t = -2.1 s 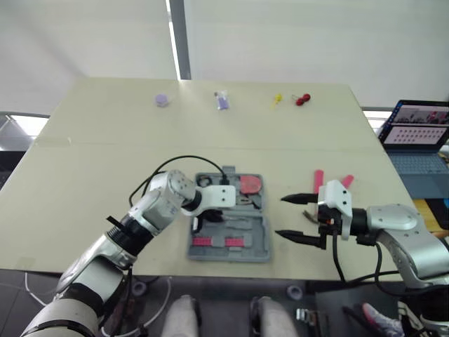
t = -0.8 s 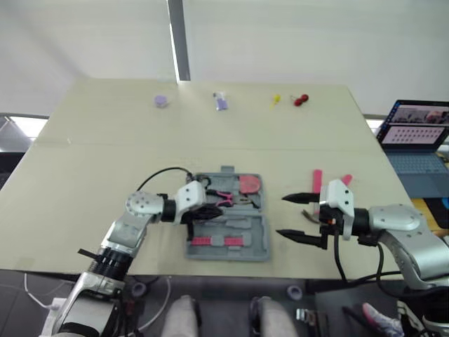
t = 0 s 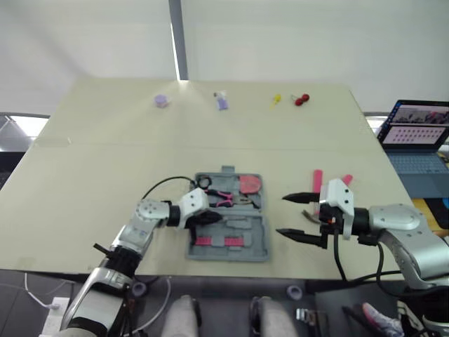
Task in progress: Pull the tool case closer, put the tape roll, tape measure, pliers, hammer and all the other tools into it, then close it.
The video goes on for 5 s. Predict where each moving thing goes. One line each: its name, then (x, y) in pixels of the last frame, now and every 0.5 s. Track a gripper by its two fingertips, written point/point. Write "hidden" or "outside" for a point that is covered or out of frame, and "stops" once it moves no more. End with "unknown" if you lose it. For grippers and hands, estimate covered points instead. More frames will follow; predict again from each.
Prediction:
left gripper: (223, 216)/(223, 218) (224, 217)/(224, 219) (224, 217)/(224, 220) (197, 217)/(203, 229) (96, 208)/(121, 211) (45, 211)/(79, 207) (51, 209)/(86, 205) (178, 185)/(196, 207) (231, 192)/(241, 223) (232, 190)/(243, 222) (234, 188)/(245, 221)
right gripper: (275, 230)/(281, 199) (277, 231)/(283, 199) (278, 230)/(283, 199) (295, 217)/(305, 191) (340, 200)/(363, 190) (367, 193)/(398, 192) (373, 192)/(405, 194) (321, 189)/(349, 185) (302, 203)/(327, 203) (302, 205)/(321, 205) (303, 206)/(318, 206)

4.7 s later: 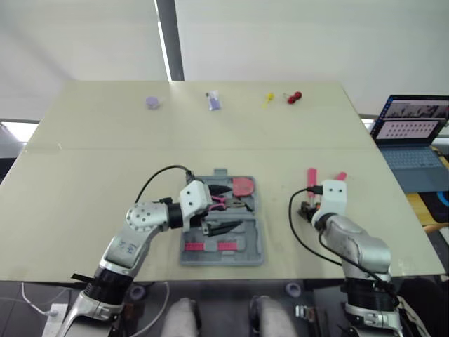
pink-handled hammer: (311, 197) (311, 197) (310, 197) (310, 198) (309, 201) (307, 176) (257, 197) (218, 216) (220, 224) (223, 231) (223, 232)
left gripper: (233, 189)/(243, 221) (235, 188)/(245, 220) (237, 187)/(248, 219) (238, 186)/(248, 219) (238, 185)/(248, 218) (226, 185)/(237, 216) (180, 212)/(197, 240) (144, 234)/(165, 261) (147, 238)/(167, 266) (150, 242)/(169, 271) (150, 242)/(170, 271)
right gripper: (302, 206)/(319, 206) (304, 207)/(317, 207) (307, 207)/(315, 207) (308, 209)/(314, 209) (307, 211)/(314, 211) (309, 189)/(314, 187) (267, 206)/(270, 202) (235, 221)/(236, 216) (238, 227)/(238, 223) (241, 234)/(241, 229) (241, 235)/(241, 230)

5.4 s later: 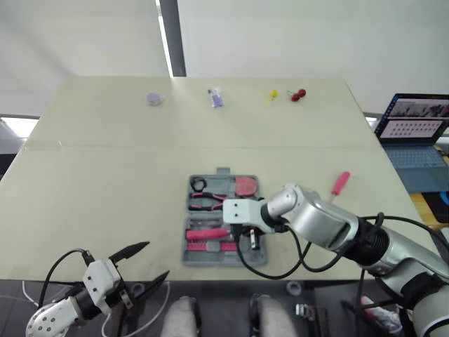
pink-handled screwdriver: (336, 193) (336, 193) (335, 193) (335, 193) (335, 193) (334, 193) (332, 194) (331, 196) (328, 199) stops
left gripper: (150, 242)/(170, 270) (151, 242)/(170, 270) (151, 242)/(171, 270) (153, 242)/(172, 270) (153, 241)/(173, 269) (155, 238)/(174, 266) (158, 235)/(176, 263) (159, 235)/(177, 264) (159, 236)/(177, 265) (160, 236)/(178, 264) (149, 228)/(169, 252)
right gripper: (240, 235)/(240, 230) (241, 236)/(241, 231) (241, 237)/(241, 232) (239, 238)/(239, 231) (230, 241)/(230, 223) (219, 228)/(219, 225) (217, 230)/(217, 227) (216, 234)/(216, 231) (215, 237)/(215, 234) (216, 238)/(216, 235) (232, 234)/(235, 230)

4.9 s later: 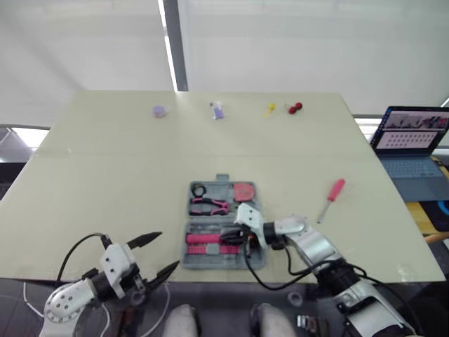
pink-handled screwdriver: (331, 200) (333, 198) (334, 197) (333, 196) (332, 195) hidden hidden hidden (328, 186) (276, 189) (233, 227)
left gripper: (162, 232)/(180, 260) (96, 208)/(125, 219) (53, 207)/(88, 204) (48, 215)/(83, 207) (124, 190)/(150, 201) (199, 172)/(217, 199) (242, 172)/(257, 202) (244, 176)/(258, 207) (235, 181)/(248, 213) (190, 206)/(206, 236) (164, 241)/(181, 274)
right gripper: (219, 239)/(219, 237) (286, 210)/(302, 204) (341, 202)/(370, 202) (357, 204)/(390, 209) (340, 192)/(369, 195) (324, 184)/(354, 188) (316, 184)/(348, 193) (318, 186)/(341, 193) (323, 189)/(333, 190) (275, 192)/(279, 187) (236, 230)/(237, 225)

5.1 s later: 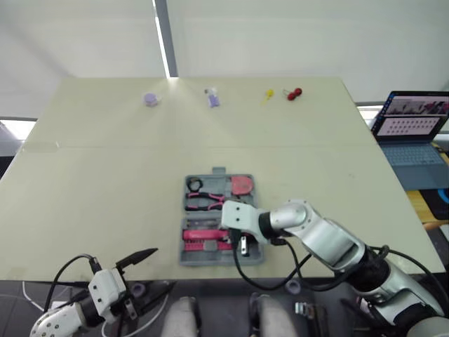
pink-handled screwdriver: (224, 235) (222, 247) (222, 251) (222, 254) (220, 255) stops
right gripper: (229, 238)/(229, 232) (224, 249)/(224, 243) (222, 253)/(222, 248) (221, 256)/(221, 251) (218, 258)/(218, 252) (216, 263)/(216, 247) (213, 263)/(214, 241) (214, 252)/(214, 245) (212, 254)/(212, 251) stops

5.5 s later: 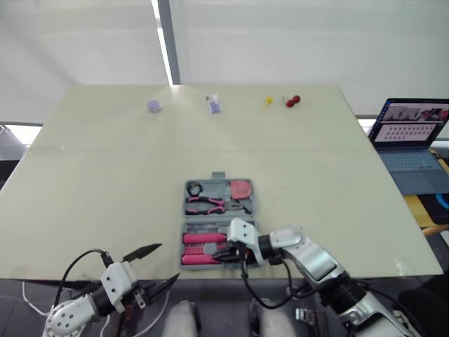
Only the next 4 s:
left gripper: (162, 244)/(180, 274) (162, 244)/(180, 274) (154, 222)/(174, 246) (153, 206)/(169, 223) (158, 205)/(167, 215) (163, 203)/(165, 207) (173, 207)/(173, 209) (185, 213)/(184, 215) (194, 217)/(193, 219)
right gripper: (212, 258)/(212, 256) (212, 258)/(212, 256) (225, 228)/(230, 216) (244, 207)/(251, 192) (261, 205)/(265, 196) (279, 204)/(280, 201) (274, 209)/(275, 206) (265, 215)/(266, 213) (257, 220)/(258, 218)

